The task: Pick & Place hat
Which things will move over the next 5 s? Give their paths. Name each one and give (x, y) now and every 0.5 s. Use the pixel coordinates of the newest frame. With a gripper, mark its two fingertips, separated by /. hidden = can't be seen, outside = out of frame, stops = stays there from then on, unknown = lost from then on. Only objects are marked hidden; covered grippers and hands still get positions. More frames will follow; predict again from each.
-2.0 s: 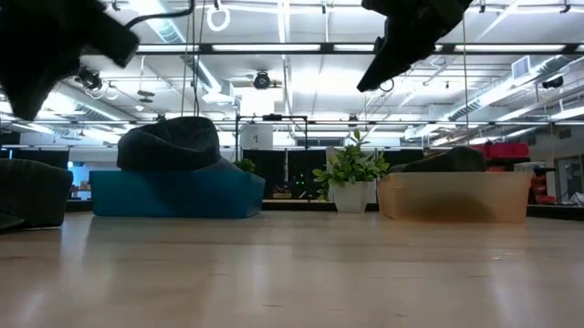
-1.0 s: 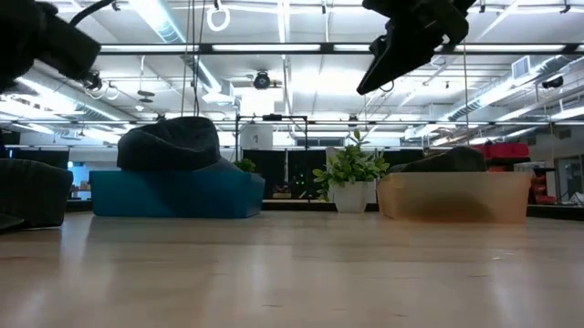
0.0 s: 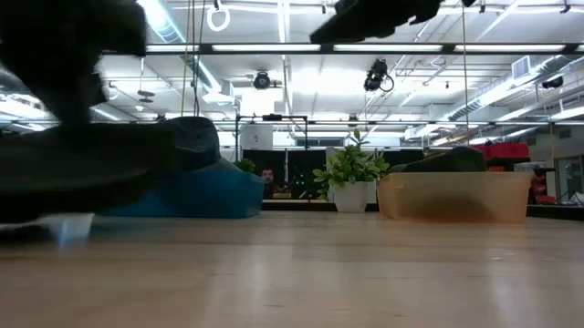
dark green cap: (64, 173) (178, 125) (237, 109) (250, 106) (248, 108) (248, 107) (345, 117) (423, 112) (432, 137) (433, 150) (439, 158)
robot's left gripper: (83, 151)/(83, 150) (212, 94)/(212, 93) (257, 78)/(257, 78) (266, 70)/(266, 69) (267, 65)/(266, 65) (273, 63)/(273, 63) (274, 73)/(272, 71) (271, 76)/(272, 76) (270, 77)/(271, 78) (268, 82)/(270, 83) (268, 84)/(270, 84)
robot's right gripper: (319, 38)/(313, 40) (279, 13)/(270, 16) (276, 20)/(269, 22) (275, 24)/(269, 26) (282, 54)/(279, 55) (295, 78)/(294, 78) (359, 87)/(358, 86) (450, 78)/(450, 78) (457, 125)/(456, 124) (467, 153)/(460, 148) (465, 121)/(456, 117)

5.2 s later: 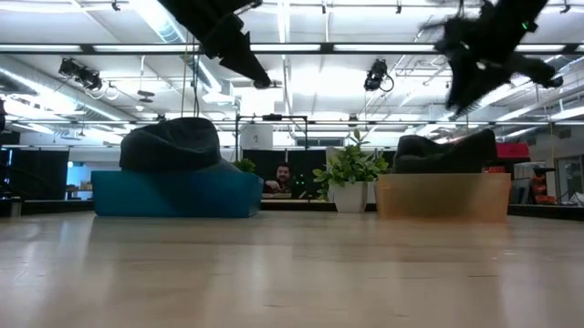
robot's left gripper: (267, 82)/(269, 83) (198, 5)/outside (158, 22)/(160, 14) (146, 39)/(147, 32) (154, 69)/(155, 63) (157, 86)/(158, 79) (158, 99)/(159, 92) (158, 95)/(159, 88) stops
robot's right gripper: (459, 116)/(450, 112) (446, 20)/(440, 22) (448, 4)/(445, 9) (468, 29)/(463, 35) (456, 67)/(453, 72) (449, 89)/(447, 93) stops

